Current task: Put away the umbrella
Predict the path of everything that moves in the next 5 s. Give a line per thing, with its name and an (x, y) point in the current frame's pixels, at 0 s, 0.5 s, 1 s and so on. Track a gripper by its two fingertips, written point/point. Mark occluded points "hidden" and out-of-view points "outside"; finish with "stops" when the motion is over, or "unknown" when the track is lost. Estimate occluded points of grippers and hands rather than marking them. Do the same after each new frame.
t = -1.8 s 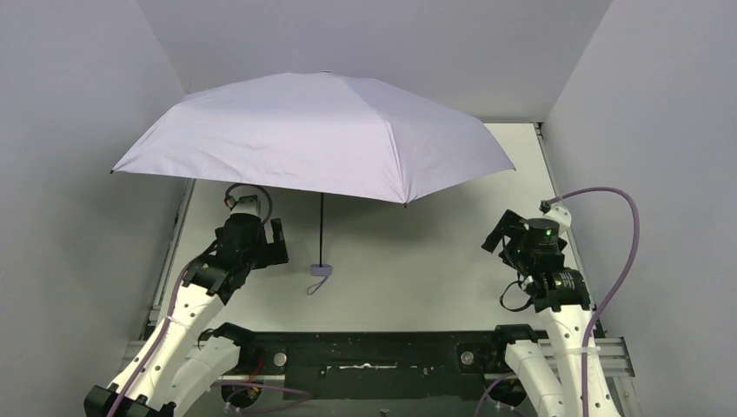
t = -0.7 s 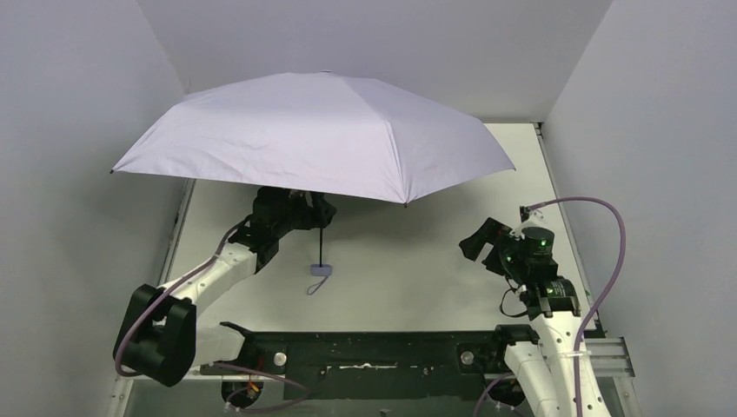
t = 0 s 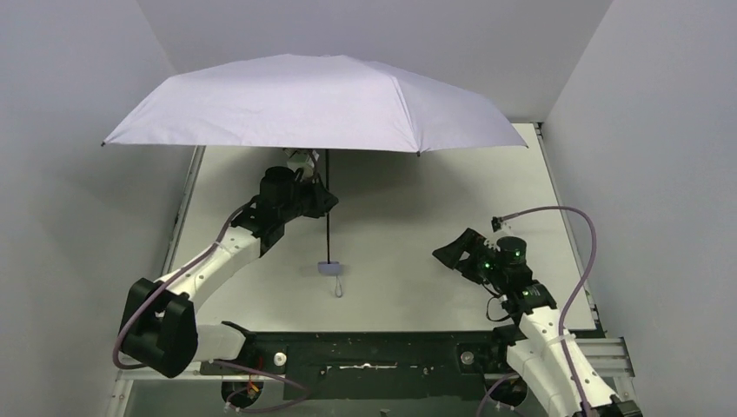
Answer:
lavender folding umbrella: (318, 124) (338, 127) (343, 127) (347, 127) (349, 117) (353, 107) (362, 111) (372, 122) (374, 118) (388, 119) (398, 123)
robot's left gripper: (335, 199)/(337, 199) (349, 213)/(351, 214) (354, 218)/(356, 219) (356, 219)/(358, 220) (353, 219)/(355, 220) (345, 208)/(358, 215) (361, 192)/(363, 193) (361, 192)/(363, 193) (358, 187)/(360, 188) (362, 194)/(365, 195) (370, 202)/(372, 203)
robot's right gripper: (434, 253)/(452, 263) (380, 208)/(396, 211) (360, 151)/(374, 154) (349, 138)/(358, 141) (345, 137)/(348, 138) (347, 109)/(346, 110) (355, 122)/(353, 123) (374, 139)/(374, 144) (383, 186)/(405, 187) (402, 193)/(436, 190) (404, 172)/(428, 182)

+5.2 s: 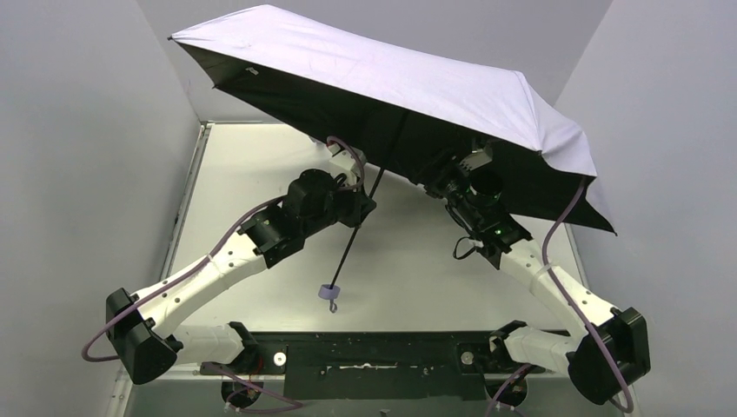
lavender folding umbrella: (398, 124) (408, 124) (414, 121) (417, 118) (419, 118) (417, 116) (412, 140) (417, 152) (420, 149) (422, 165) (425, 178)
robot's left gripper: (372, 202)/(375, 203) (378, 202)/(380, 203) (380, 202)/(382, 203) (381, 200)/(383, 202) (382, 201)/(384, 202) (381, 198)/(384, 199) (372, 212)/(374, 213) (367, 227)/(371, 229) (353, 249)/(368, 257) (364, 245)/(366, 246) (367, 225)/(376, 230)
robot's right gripper: (399, 156)/(417, 168) (395, 121)/(410, 135) (403, 99)/(415, 114) (407, 96)/(414, 107) (413, 95)/(418, 104) (411, 97)/(412, 100) (398, 136)/(401, 139) (401, 155)/(404, 158) (411, 136)/(413, 140) (391, 172)/(395, 175) (384, 193)/(388, 196)

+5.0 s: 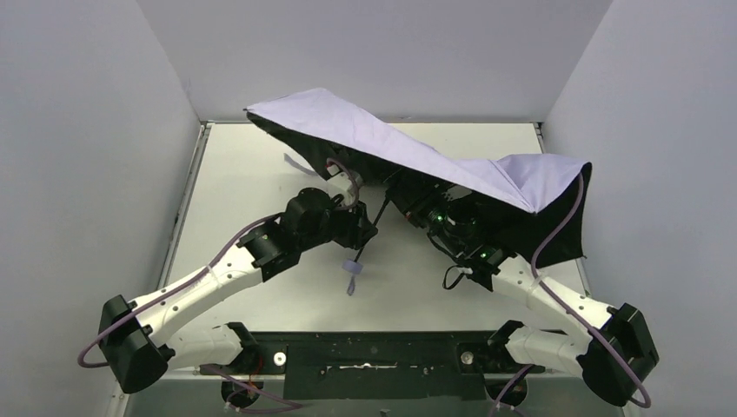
lavender folding umbrella: (426, 177) (432, 168) (438, 159) (441, 155) (440, 155) (431, 161) (417, 178) (386, 172) (364, 179) (358, 191) (354, 196)
robot's left gripper: (364, 222)/(377, 229) (347, 246)/(372, 259) (357, 246)/(375, 255) (358, 236)/(374, 245) (355, 233)/(371, 241) (365, 238)/(371, 242) (374, 223)/(381, 227) (348, 205)/(357, 209) (326, 240)/(337, 243) (341, 235)/(350, 236) (337, 240)/(346, 240)
robot's right gripper: (389, 191)/(392, 194) (406, 172)/(409, 176) (406, 171)/(409, 176) (405, 172)/(408, 176) (404, 172)/(406, 176) (404, 174)/(406, 178) (373, 214)/(376, 217) (347, 194)/(351, 197) (329, 225)/(334, 229) (345, 218)/(352, 223) (391, 227)/(411, 238)

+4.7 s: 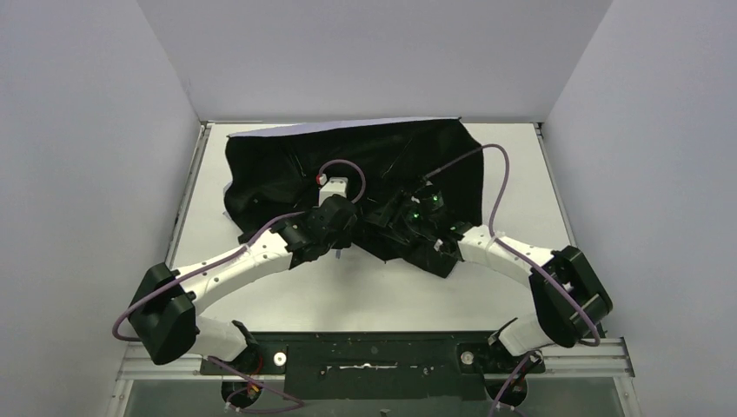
lavender folding umbrella: (356, 189) (352, 203) (352, 206) (352, 209) (354, 213) (357, 219) (358, 222) stops
robot's left gripper: (337, 233)/(346, 233) (340, 245)/(348, 246) (336, 252)/(363, 260) (293, 157)/(326, 163) (274, 188)/(305, 190) (309, 221)/(334, 222) (335, 228)/(359, 233) (274, 151)/(307, 154) (255, 179)/(284, 174) (256, 190)/(279, 186) (287, 213)/(308, 212)
robot's right gripper: (365, 218)/(381, 231) (415, 226)/(438, 233) (452, 196)/(483, 197) (423, 111)/(451, 110) (415, 165)/(428, 166) (396, 220)/(408, 221) (393, 216)/(407, 217) (425, 169)/(452, 172) (464, 200)/(483, 202) (468, 219)/(479, 221) (441, 235)/(451, 237)

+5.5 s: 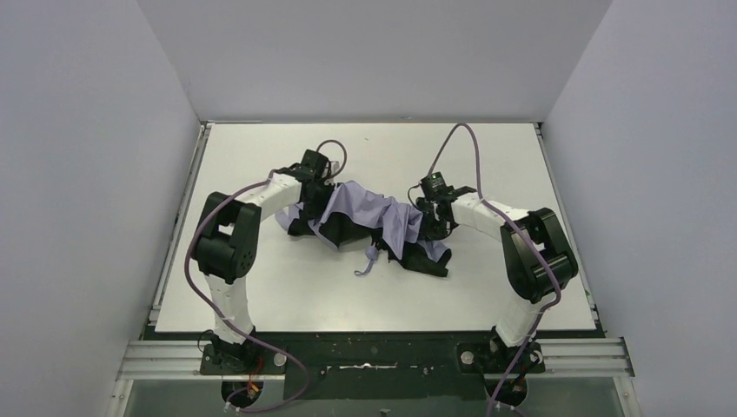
lavender folding umbrella: (365, 226) (365, 232) (363, 234) (361, 234) (359, 235) (364, 237) (368, 239) (371, 241) (369, 242) (366, 245) (372, 244)
robot's left gripper: (324, 222)/(343, 222) (358, 235)/(375, 237) (337, 210)/(358, 211) (287, 204)/(312, 201) (308, 223)/(329, 222) (344, 246)/(360, 246) (332, 228)/(349, 226) (299, 245)/(319, 243) (293, 255)/(315, 252) stops
robot's right gripper: (415, 237)/(425, 239) (391, 234)/(401, 238) (413, 220)/(433, 224) (438, 242)/(457, 246) (416, 254)/(431, 257) (387, 242)/(401, 247) (422, 236)/(449, 241) (417, 202)/(453, 206) (377, 223)/(411, 221) (364, 243)/(397, 238) (382, 239)/(409, 243)

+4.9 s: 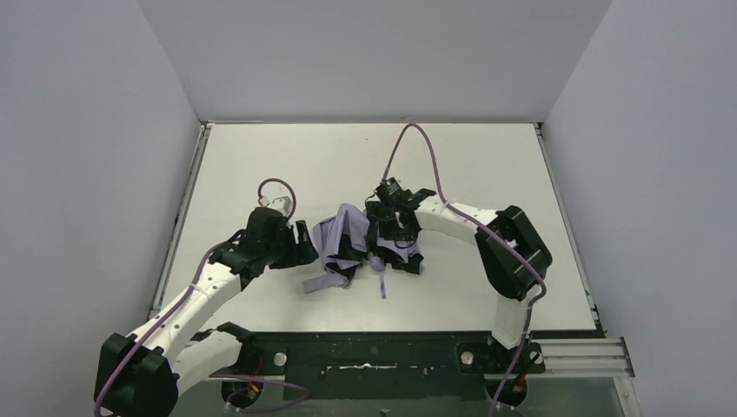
lavender folding umbrella: (365, 244) (397, 243) (399, 243) (397, 242) (393, 241) (388, 238) (386, 238) (385, 237) (385, 235) (388, 228) (388, 227)
robot's left gripper: (295, 258)/(317, 254) (311, 253)/(333, 254) (355, 274)/(375, 284) (379, 271)/(401, 278) (367, 262)/(389, 268) (347, 242)/(367, 246) (319, 246)/(345, 250) (328, 264)/(351, 268) (341, 268)/(364, 276) (366, 244)/(389, 254) (386, 250)/(399, 255)
robot's right gripper: (371, 241)/(397, 241) (399, 236)/(427, 252) (455, 217)/(483, 231) (427, 201)/(451, 211) (416, 217)/(439, 224) (429, 233)/(453, 240) (427, 220)/(457, 218) (384, 258)/(407, 236) (404, 239)/(413, 234) (408, 228)/(415, 229) (407, 228)/(414, 229)

